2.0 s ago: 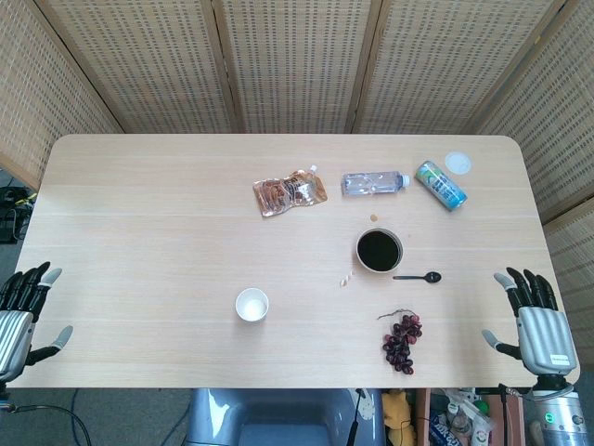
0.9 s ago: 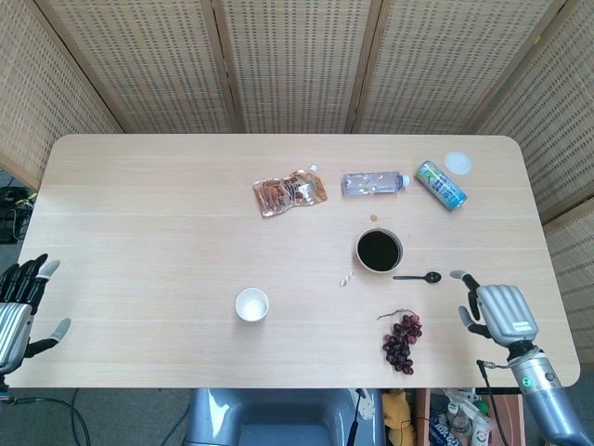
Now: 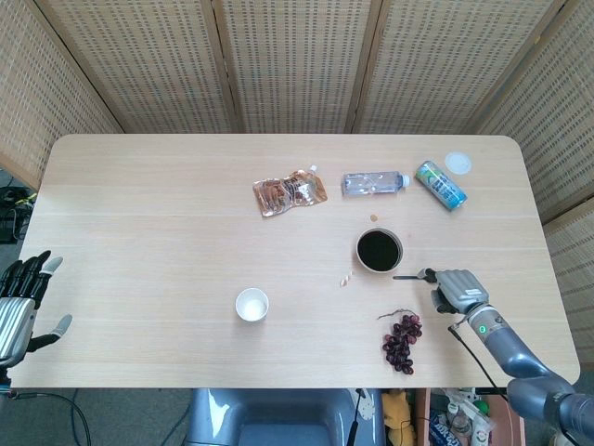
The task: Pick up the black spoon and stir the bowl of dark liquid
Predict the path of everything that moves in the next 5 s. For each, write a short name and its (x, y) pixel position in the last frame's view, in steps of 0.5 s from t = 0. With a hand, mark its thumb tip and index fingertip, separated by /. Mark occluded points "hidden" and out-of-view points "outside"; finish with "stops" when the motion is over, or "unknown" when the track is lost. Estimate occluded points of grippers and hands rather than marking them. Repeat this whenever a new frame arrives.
black spoon: (420, 277) (420, 277) (420, 277) (421, 284) (422, 289) stops
right robot hand: (432, 292)/(420, 276) (432, 288)/(421, 273) (432, 288)/(422, 274) (434, 292)/(423, 279) (431, 293)/(420, 281) (424, 293)/(411, 281) (422, 297)/(410, 284) (431, 298)/(419, 284) (445, 307)/(432, 292) (449, 308)/(436, 294) (447, 302)/(435, 287)

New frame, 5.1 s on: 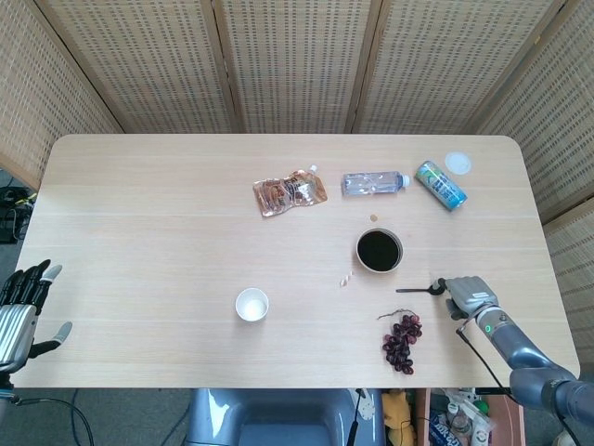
left robot hand: (71, 323)/(61, 267) (72, 323)/(63, 267) (74, 323)/(66, 267) (75, 323)/(68, 266) (76, 322)/(68, 265) (72, 320)/(62, 263) (67, 315)/(55, 257) stops
right robot hand: (446, 301)/(434, 286) (449, 304)/(436, 290) (454, 309)/(441, 295) (454, 307)/(442, 293) (452, 300)/(440, 285) (447, 294)/(436, 275) (436, 292)/(428, 272) (426, 292)/(421, 279) (416, 298)/(410, 287) (412, 299)/(405, 290) (412, 298)/(406, 289)

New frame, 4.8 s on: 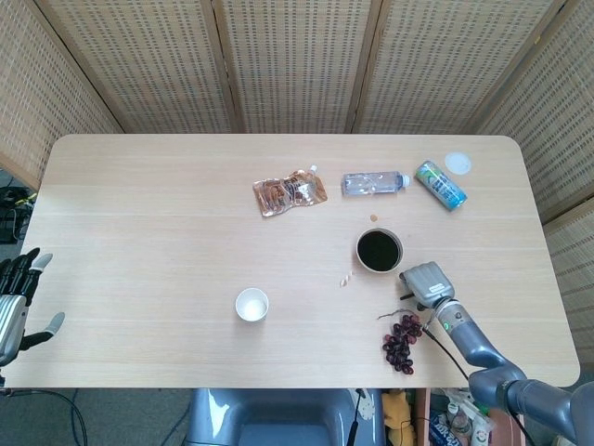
black spoon: (425, 290) (425, 290) (423, 289) (421, 290) (418, 285) (406, 271) (386, 254) (373, 249) (376, 250) (370, 250) (377, 251)
left robot hand: (63, 314)/(52, 255) (64, 314)/(53, 255) (63, 313)/(52, 255) (61, 315)/(49, 257) (61, 316)/(49, 258) (61, 317)/(50, 259) (59, 320)/(48, 262) (54, 323)/(42, 266) stops
right robot hand: (412, 298)/(407, 289) (411, 298)/(405, 290) (410, 298)/(405, 291) (412, 300)/(407, 294) (410, 295)/(405, 289) (398, 279)/(394, 273) (375, 256)/(370, 252) (360, 251)/(356, 247) (364, 252)/(360, 248) (357, 253)/(353, 249) (364, 253)/(361, 250)

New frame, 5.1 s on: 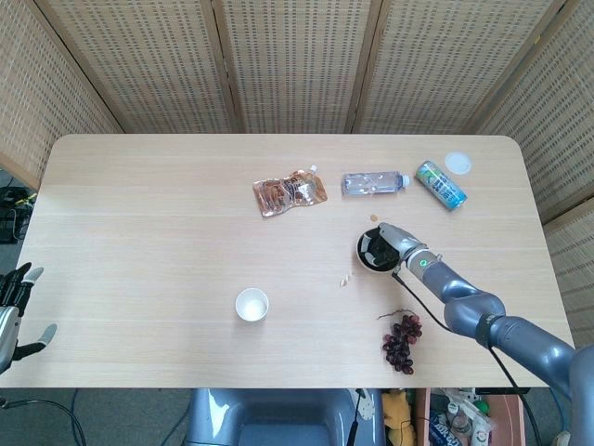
left robot hand: (56, 325)/(43, 269) (51, 329)/(38, 271) (53, 327)/(41, 269) (54, 326)/(41, 269) (53, 328)/(40, 271) (52, 328)/(39, 272) (50, 330)/(37, 273) (51, 330)/(38, 273) (50, 331)/(38, 274) (47, 333)/(33, 276) (46, 333)/(32, 276)
right robot hand: (367, 254)/(363, 250) (363, 247)/(359, 243) (364, 253)/(360, 249) (370, 249)/(366, 245) (363, 253)/(360, 249) (372, 256)/(368, 252) (366, 250)/(362, 246) (359, 256)/(355, 252) (362, 260)/(357, 254) (361, 273)/(357, 255) (363, 272)/(357, 251)

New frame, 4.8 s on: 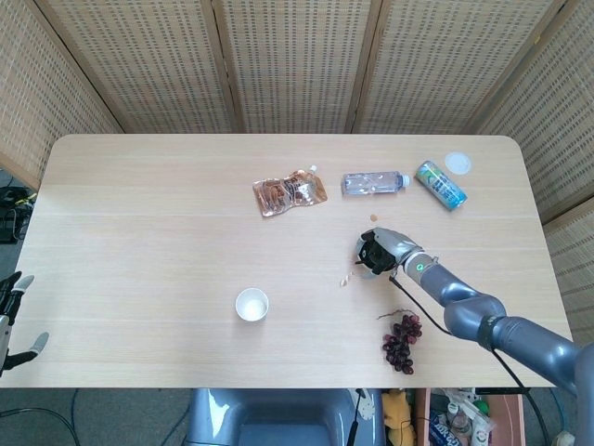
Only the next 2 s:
left robot hand: (47, 334)/(33, 277) (45, 332)/(31, 275) (52, 327)/(39, 270) (60, 325)/(48, 268) (68, 331)/(58, 274)
right robot hand: (362, 275)/(356, 254) (364, 268)/(357, 246) (399, 274)/(397, 247) (437, 286)/(438, 251) (471, 310)/(472, 263)

